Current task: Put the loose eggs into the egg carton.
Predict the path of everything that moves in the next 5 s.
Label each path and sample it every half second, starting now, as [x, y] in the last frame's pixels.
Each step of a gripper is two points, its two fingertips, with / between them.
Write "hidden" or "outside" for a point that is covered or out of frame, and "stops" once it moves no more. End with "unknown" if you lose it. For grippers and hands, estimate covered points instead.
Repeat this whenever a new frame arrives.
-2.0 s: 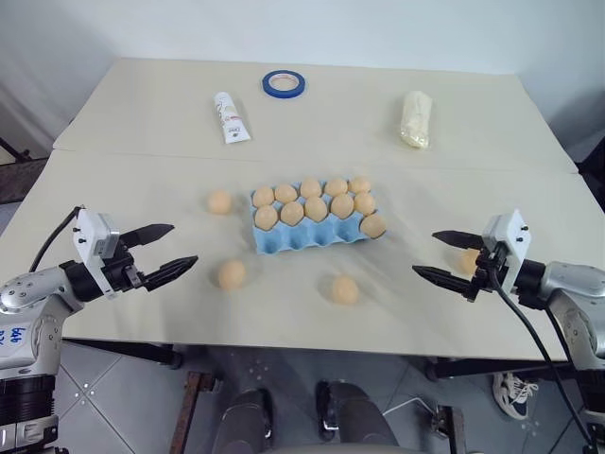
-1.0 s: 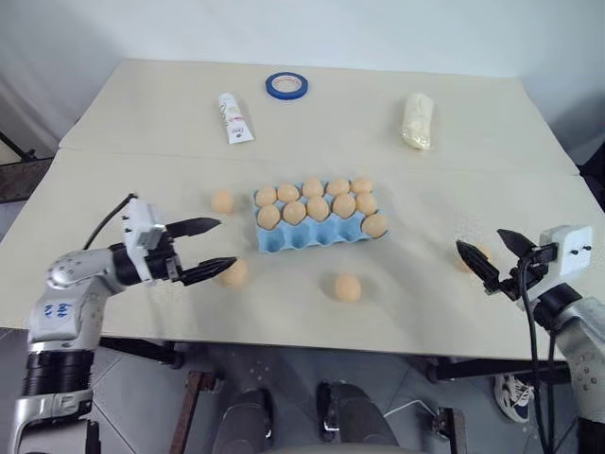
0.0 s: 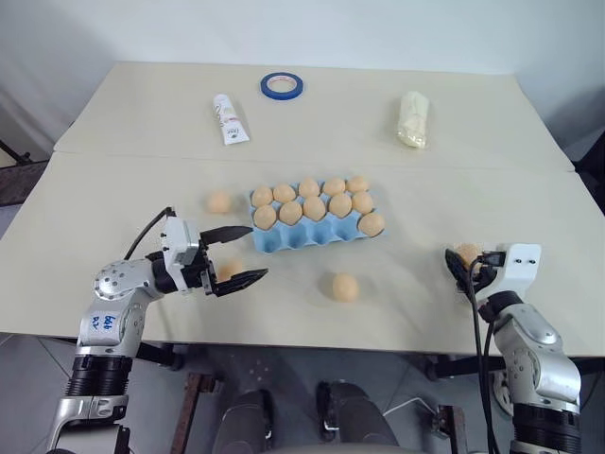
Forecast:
brown egg: [468, 257] [453, 242] [397, 233] [341, 224] [347, 226] stops
brown egg: [345, 288] [345, 288] [345, 288] [345, 288] [345, 288] [345, 288] [345, 288] [340, 287] [330, 219] [313, 217] [318, 231]
left gripper: [253, 229]/[268, 270] [244, 224]/[261, 263] [233, 228]/[251, 267] [222, 233]/[241, 271] [220, 231]/[239, 270] [209, 241]/[226, 278] [205, 240]/[223, 278] [201, 242]/[220, 281] [200, 240]/[221, 278] stops
right gripper: [481, 252]/[446, 249] [468, 237]/[434, 235] [411, 218]/[376, 226] [354, 199]/[319, 217] [380, 214]/[352, 241] [413, 265]/[396, 298] [344, 265]/[329, 303] [346, 273]/[329, 300] [341, 213]/[317, 232] [322, 207]/[301, 226] [317, 201]/[295, 236]

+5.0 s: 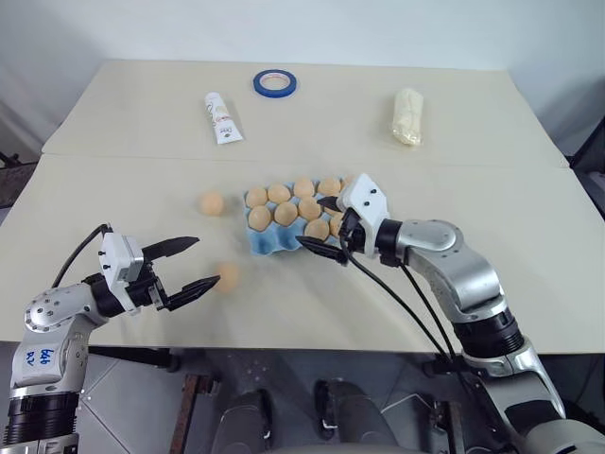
brown egg: [232, 274] [232, 274] [232, 274] [232, 274] [239, 269] [258, 262] [289, 217] [298, 236] stops
left gripper: [199, 238]/[220, 275] [160, 249]/[188, 280] [169, 249]/[203, 277] [200, 249]/[232, 275] [230, 252]/[257, 274] [259, 247]/[280, 263] [286, 197]/[313, 212] [286, 203]/[317, 228] [233, 226]/[265, 250] [172, 221]/[207, 241] [187, 173]/[220, 191]
right gripper: [317, 201]/[295, 236] [382, 242]/[370, 282] [391, 247]/[382, 288] [395, 246]/[385, 288] [394, 244]/[383, 286] [394, 245]/[382, 286] [395, 245]/[383, 286] [400, 251]/[386, 291] [401, 251]/[387, 291] [399, 246]/[387, 287] [394, 242]/[382, 282]

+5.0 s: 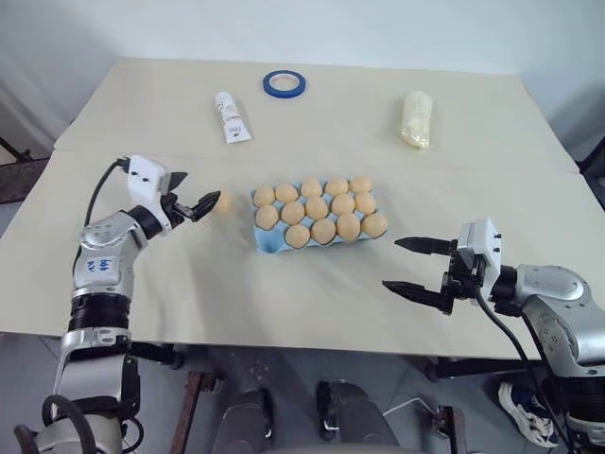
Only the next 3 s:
brown egg: [219, 202] [215, 199] [218, 201] [244, 223] [262, 226] [266, 230] [267, 238]
left gripper: [187, 173]/[220, 191] [210, 184]/[238, 200] [213, 191]/[234, 201] [244, 210]/[261, 229] [263, 213]/[279, 234] [263, 207]/[275, 237] [245, 201]/[261, 238]

